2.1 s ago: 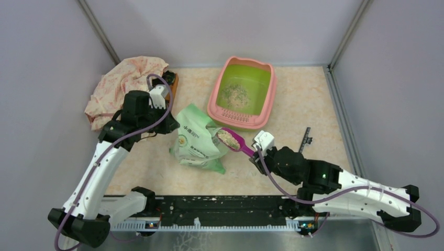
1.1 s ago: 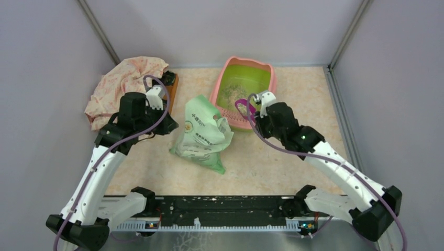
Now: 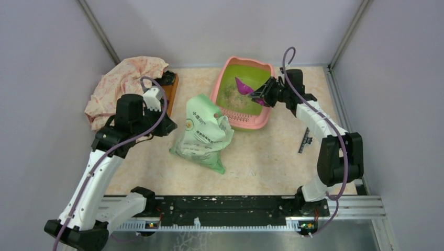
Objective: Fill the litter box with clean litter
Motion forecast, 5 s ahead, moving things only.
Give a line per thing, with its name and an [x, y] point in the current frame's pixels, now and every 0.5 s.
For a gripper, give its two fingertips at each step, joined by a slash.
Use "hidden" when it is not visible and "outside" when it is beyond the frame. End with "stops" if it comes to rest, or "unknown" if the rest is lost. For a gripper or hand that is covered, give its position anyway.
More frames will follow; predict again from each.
purple litter scoop: [249, 91] [251, 90] [252, 88] [250, 87] [250, 86] [248, 86] [248, 88] [250, 85] [266, 69] [287, 90] [285, 109]
robot's left gripper: [177, 125]/[177, 125] [176, 125]/[176, 125] [176, 125]/[176, 125] [171, 124]/[181, 126] [168, 122]/[185, 125] [167, 120]/[184, 124] [167, 120]/[184, 123] stops
robot's right gripper: [250, 96]/[252, 99] [255, 100]/[256, 104] [253, 93]/[253, 97] [253, 92]/[253, 96] [252, 95]/[254, 98] [251, 93]/[252, 96] [251, 101]/[251, 105] [253, 95]/[252, 99] [265, 77]/[268, 78] [287, 109]/[291, 111] [284, 117]/[289, 119]

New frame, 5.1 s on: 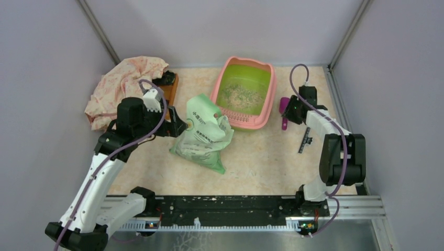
robot's left gripper: [170, 123]/[187, 125] [170, 115]/[187, 116] [161, 97]/[179, 97] [156, 101]/[172, 98] [159, 103]/[174, 101] [160, 104]/[174, 102] [157, 104]/[172, 102] [155, 105]/[170, 103] [158, 111]/[172, 110] stops
robot's right gripper: [283, 116]/[289, 119] [286, 107]/[296, 110] [229, 106]/[236, 100] [213, 118]/[219, 112] [212, 123]/[217, 117] [201, 123]/[206, 117] [198, 125]/[199, 124] [197, 111]/[197, 111] [203, 111]/[207, 105] [205, 109]/[212, 100] [198, 124]/[202, 116]

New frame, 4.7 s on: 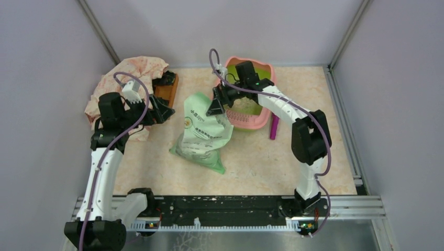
robot's left gripper: [159, 112]/[173, 110] [160, 114]/[174, 112] [160, 116]/[174, 114] [166, 125]/[178, 123] [161, 113]/[173, 112] [165, 118]/[177, 119] [163, 110]/[175, 110] [166, 108]/[177, 106] [178, 93]/[186, 93] [186, 94]/[192, 95] [193, 99]/[198, 101]
robot's right gripper: [206, 115]/[212, 107] [198, 124]/[198, 123] [202, 119]/[202, 119] [196, 121]/[197, 121] [189, 120]/[189, 120] [189, 120]/[189, 120] [201, 114]/[203, 110] [230, 118]/[239, 110] [236, 148]/[245, 140] [226, 145]/[233, 134] [224, 143]/[231, 132]

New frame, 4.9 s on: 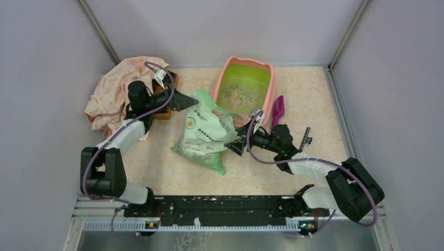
light green litter bag: [205, 132] [205, 136] [203, 138] [199, 138] [195, 137] [194, 136] [192, 136] [191, 138] [194, 135] [195, 132] [197, 130]
robot's left gripper: [193, 99]/[197, 101] [197, 104]/[197, 104] [185, 107]/[185, 107] [175, 107]/[175, 107] [170, 107]/[170, 107] [166, 107]/[166, 107] [166, 108]/[166, 108] [164, 108]/[164, 108] [163, 109]/[163, 109] [177, 106]/[181, 106] [174, 93]/[183, 96]
robot's right gripper: [224, 143]/[231, 132] [225, 145]/[232, 133] [229, 150]/[235, 139] [219, 152]/[225, 138] [211, 139]/[217, 125] [211, 131]/[211, 131] [212, 134]/[212, 133] [211, 139]/[211, 139] [210, 143]/[212, 133] [211, 138]/[215, 128] [222, 127]/[226, 119]

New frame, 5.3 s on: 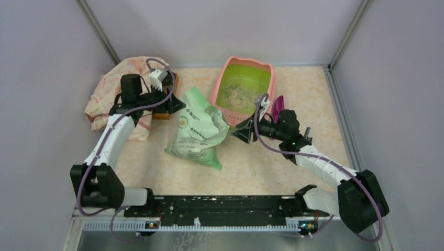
light green litter bag: [197, 130] [197, 131] [196, 134] [195, 136] [193, 135] [192, 135] [190, 134] [188, 133] [188, 133] [187, 137] [185, 141]
robot's left gripper: [177, 101]/[185, 105] [186, 104]/[191, 109] [190, 108]/[190, 108] [176, 110]/[176, 110] [170, 111]/[170, 111] [168, 111]/[168, 111] [166, 111]/[166, 111] [163, 111]/[163, 111] [164, 111]/[164, 111] [162, 115]/[162, 115] [160, 123]/[160, 123]
robot's right gripper: [231, 132]/[236, 126] [234, 136]/[237, 130] [234, 138]/[236, 132] [228, 149]/[231, 140] [217, 143]/[220, 134] [209, 139]/[211, 130] [204, 138]/[206, 128] [201, 129]/[202, 126] [203, 128]/[203, 128] [203, 136]/[204, 136] [207, 142]/[207, 141]

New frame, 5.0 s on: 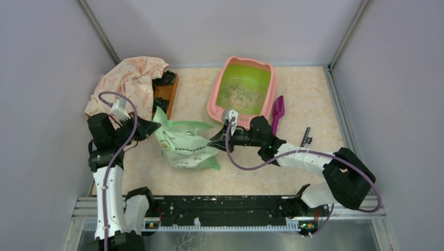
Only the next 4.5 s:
light green litter bag: [185, 141] [185, 141] [185, 141] [183, 140] [182, 137] [184, 135] [193, 136] [209, 135] [216, 133] [207, 129]
robot's left gripper: [159, 124]/[159, 124] [158, 123]/[158, 123] [158, 123]/[158, 123] [158, 122]/[158, 122] [157, 119]/[157, 119] [160, 113]/[160, 113] [170, 114]/[170, 114] [191, 113]/[191, 113] [198, 109]/[198, 109] [179, 106]/[179, 106]
robot's right gripper: [207, 143]/[208, 141] [202, 145]/[203, 133] [189, 145]/[189, 131] [182, 137]/[182, 134] [183, 133]/[183, 133] [183, 128]/[183, 127] [191, 128]/[191, 127] [209, 121]/[209, 120] [218, 106]/[218, 106] [232, 132]/[245, 116]

